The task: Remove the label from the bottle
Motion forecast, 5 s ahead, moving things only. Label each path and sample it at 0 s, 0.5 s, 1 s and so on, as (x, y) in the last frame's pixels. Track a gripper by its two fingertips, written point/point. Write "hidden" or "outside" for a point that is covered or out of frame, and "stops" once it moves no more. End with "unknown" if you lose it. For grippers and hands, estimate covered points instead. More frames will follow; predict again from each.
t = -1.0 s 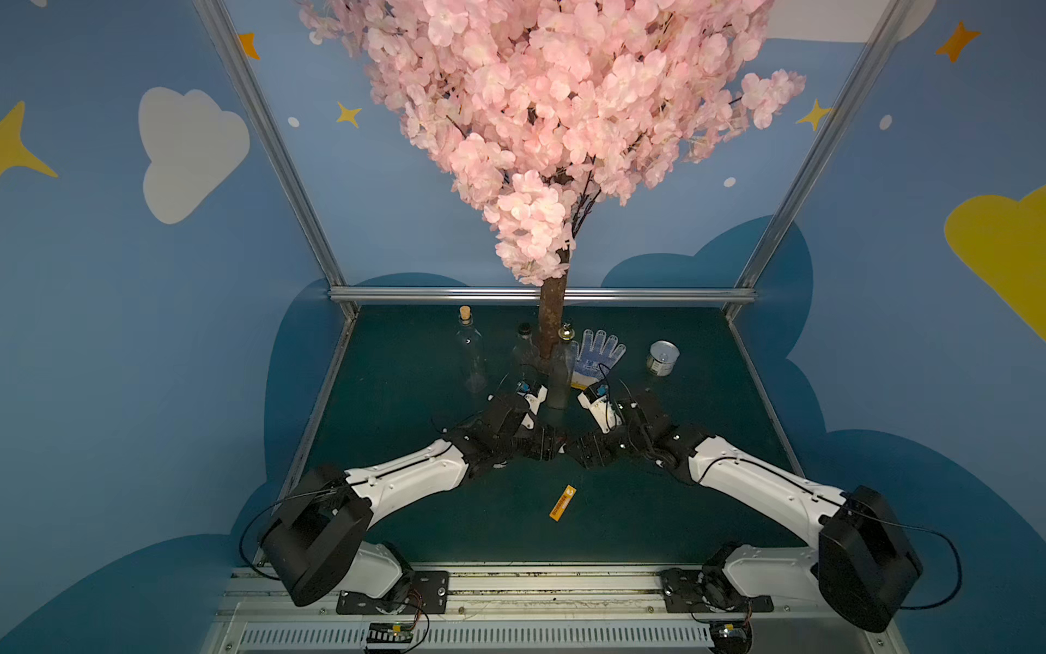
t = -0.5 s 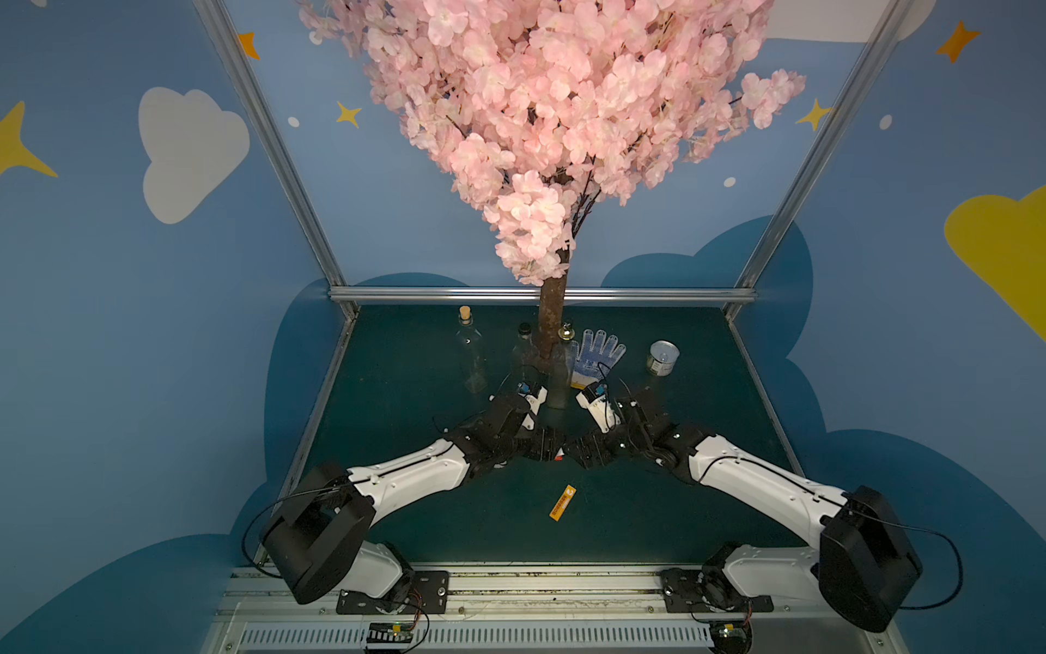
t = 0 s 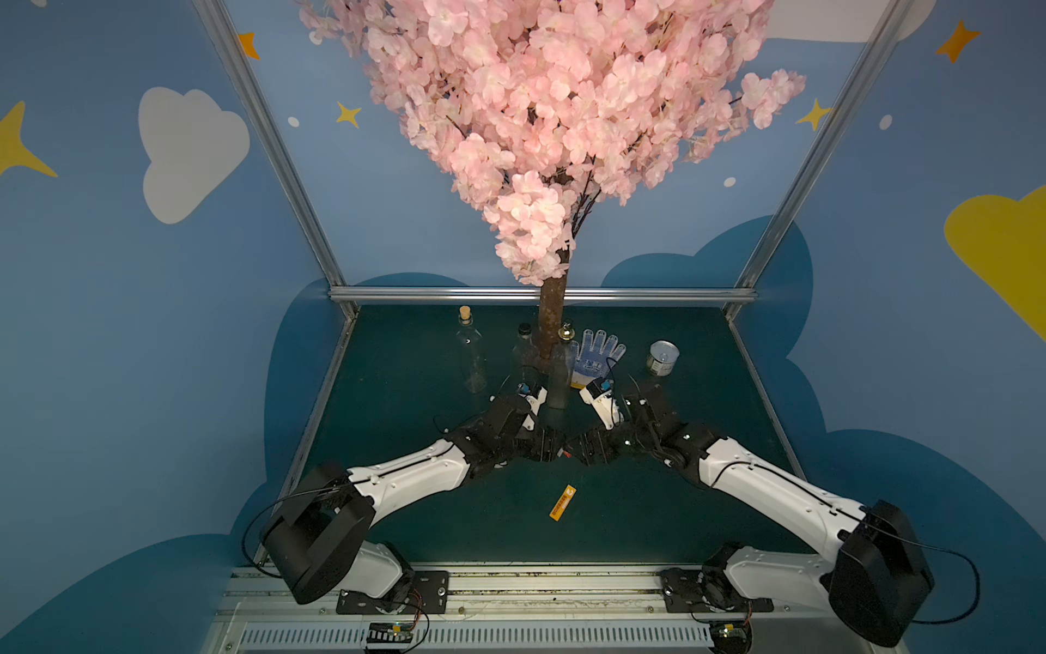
red label strip: (562, 453) (549, 464) (539, 473) stops
left gripper: (565, 438)/(564, 453) (563, 435)/(559, 453) (559, 432)/(554, 452) (524, 423)/(521, 442) (483, 412)/(483, 430) (454, 407)/(456, 424) (446, 410)/(447, 427) stops
right gripper: (572, 441)/(575, 458) (568, 442)/(574, 460) (567, 444)/(575, 462) (587, 436)/(593, 455) (610, 425)/(614, 446) (626, 418)/(628, 439) (630, 416)/(633, 438) (637, 413)/(640, 433) (650, 408)/(650, 426) (665, 405)/(664, 420) (665, 405)/(664, 420)

